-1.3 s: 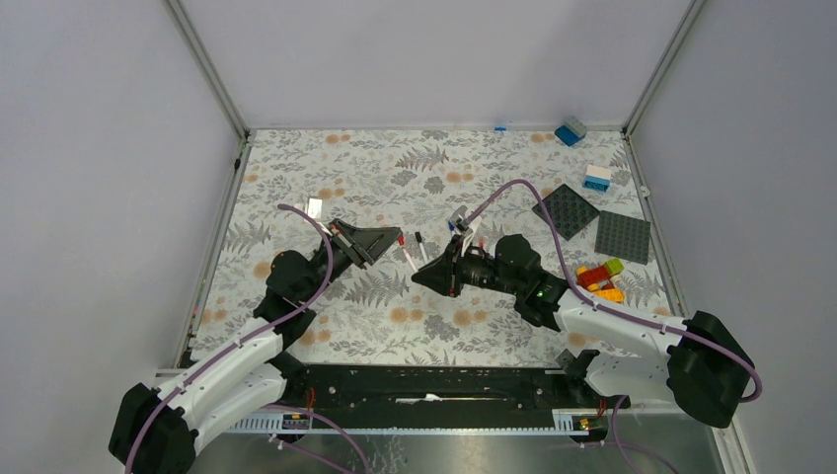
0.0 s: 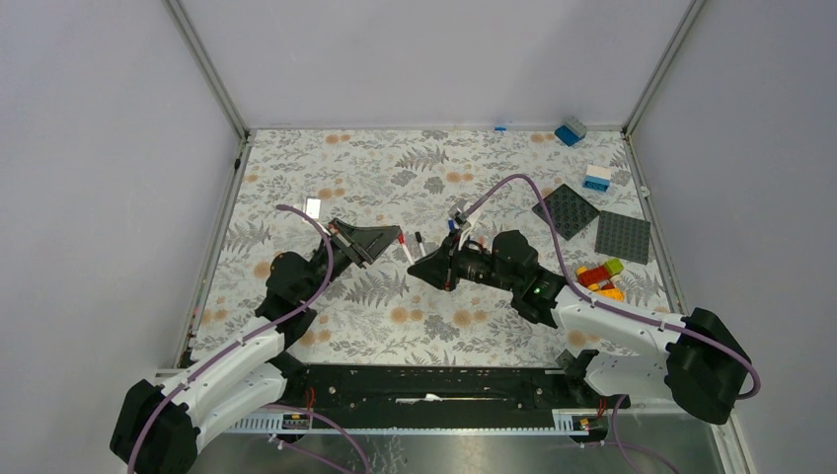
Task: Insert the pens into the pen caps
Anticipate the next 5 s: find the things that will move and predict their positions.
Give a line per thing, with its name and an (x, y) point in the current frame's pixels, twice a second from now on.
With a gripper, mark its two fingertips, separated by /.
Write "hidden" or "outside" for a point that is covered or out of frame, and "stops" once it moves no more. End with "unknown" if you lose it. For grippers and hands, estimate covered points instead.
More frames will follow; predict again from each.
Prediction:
white marker pen: (409, 258) (407, 255) (407, 254) (403, 253) (399, 250) (391, 245) stops
red pen cap: (400, 238) (398, 236) (398, 234) (394, 233) (390, 231) (381, 229) stops
robot's left gripper: (399, 228)/(400, 228) (396, 225)/(397, 225) (395, 224)/(396, 224) (392, 225)/(393, 225) (388, 224)/(390, 223) (379, 224)/(381, 222) (377, 229)/(380, 227) (377, 225)/(380, 224) (378, 224)/(380, 223) (379, 226)/(381, 225) (376, 231)/(379, 229)
robot's right gripper: (408, 268)/(410, 266) (405, 264)/(407, 262) (405, 263)/(407, 261) (402, 261)/(404, 260) (398, 258)/(400, 257) (392, 253)/(395, 252) (391, 258)/(394, 257) (385, 258)/(387, 257) (383, 259)/(384, 258) (390, 255)/(392, 253) (392, 255)/(395, 254)

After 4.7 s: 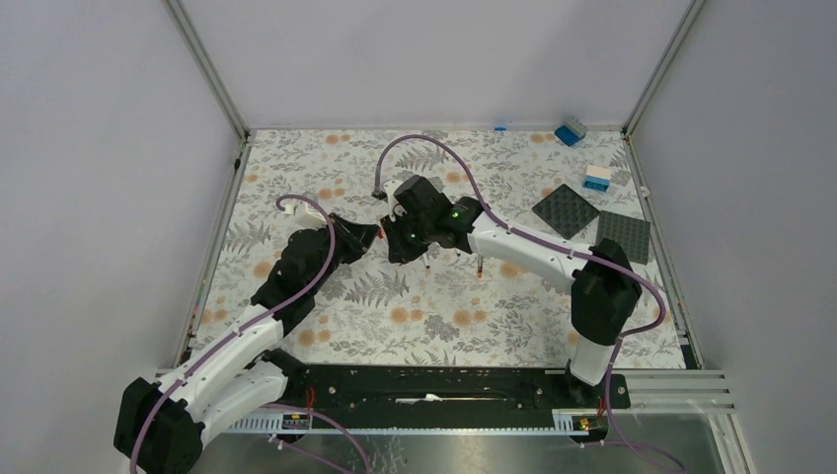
white marker pen: (388, 249) (390, 247) (394, 244) (398, 241) (422, 210) (480, 230) hidden hidden (498, 278) stops
red pen cap: (379, 233) (381, 231) (385, 227) (388, 222) (415, 190) (481, 213) hidden hidden hidden hidden (505, 259)
robot's left gripper: (377, 230)/(379, 229) (378, 231)/(380, 230) (384, 223)/(386, 223) (386, 224)/(387, 223) (364, 248)/(388, 246) (299, 251)/(333, 241) (293, 259)/(330, 247) stops
robot's right gripper: (392, 256)/(394, 255) (392, 258)/(394, 256) (392, 253)/(394, 251) (397, 253)/(398, 251) (418, 218)/(419, 216) (478, 249)/(481, 250) (497, 272)/(499, 274) (501, 278)/(503, 279) (496, 272)/(510, 281) (488, 232)/(521, 243) (500, 222)/(536, 227)

